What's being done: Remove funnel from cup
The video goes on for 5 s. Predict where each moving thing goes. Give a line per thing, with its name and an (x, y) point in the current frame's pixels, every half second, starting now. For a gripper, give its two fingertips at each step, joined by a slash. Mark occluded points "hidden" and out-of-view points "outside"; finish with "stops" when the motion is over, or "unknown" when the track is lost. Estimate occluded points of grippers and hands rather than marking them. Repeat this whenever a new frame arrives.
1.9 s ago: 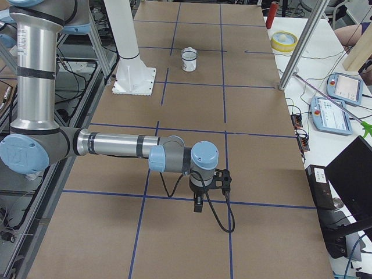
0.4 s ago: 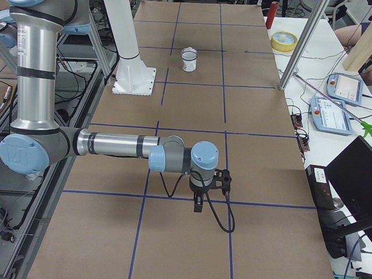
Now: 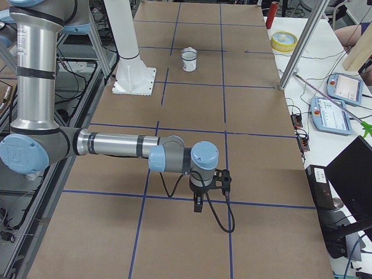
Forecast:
clear funnel: (189, 56) (189, 56) (189, 56) (189, 56) (189, 56) (189, 56) (189, 56) (189, 55) (189, 53) (192, 50) (204, 44)
robot's left gripper: outside outside/(213, 3) (210, 14)/(214, 18) (201, 34)/(206, 39) (193, 47)/(197, 54) (190, 55)/(193, 62) (191, 58)/(193, 62) (191, 60)/(192, 60) (191, 58)/(191, 58) (196, 50)/(196, 50) (204, 37)/(204, 37)

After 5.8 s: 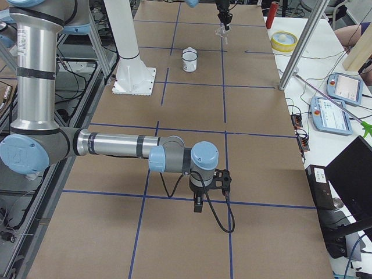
clear funnel: (223, 33) (230, 39) (238, 46) (242, 51) (241, 55) stops
robot's left gripper: (231, 33)/(231, 33) (245, 38)/(245, 38) (247, 44)/(247, 44) (244, 49)/(244, 49) (242, 52)/(243, 51) (241, 53)/(242, 52) (236, 52)/(242, 51) (222, 45)/(228, 44) (208, 44)/(213, 46) (192, 46)/(196, 50) (187, 47)/(191, 52)

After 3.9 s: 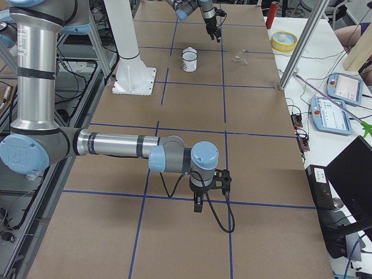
white lid with knob: (189, 51) (189, 51) (189, 51) (189, 51) (189, 51) (189, 51) (191, 49) (194, 44) (192, 48) (190, 52) (189, 54)
robot's left gripper: (211, 43)/(216, 45) (193, 46)/(197, 49) (187, 47)/(191, 52) (187, 48)/(191, 52) (187, 49)/(191, 53) (188, 51)/(190, 53) (189, 45)/(191, 47) (191, 42)/(193, 44) (189, 50)/(191, 52) (187, 52)/(190, 54) (186, 52)/(189, 55)

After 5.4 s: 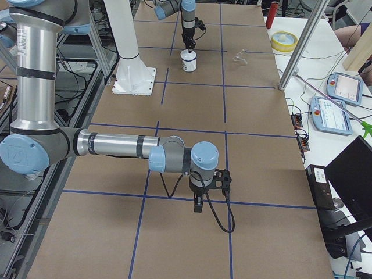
robot's left gripper: (186, 52)/(189, 55) (186, 52)/(189, 55) (189, 45)/(196, 52) (208, 29)/(212, 36) (218, 6)/(219, 13) outside outside outside stops

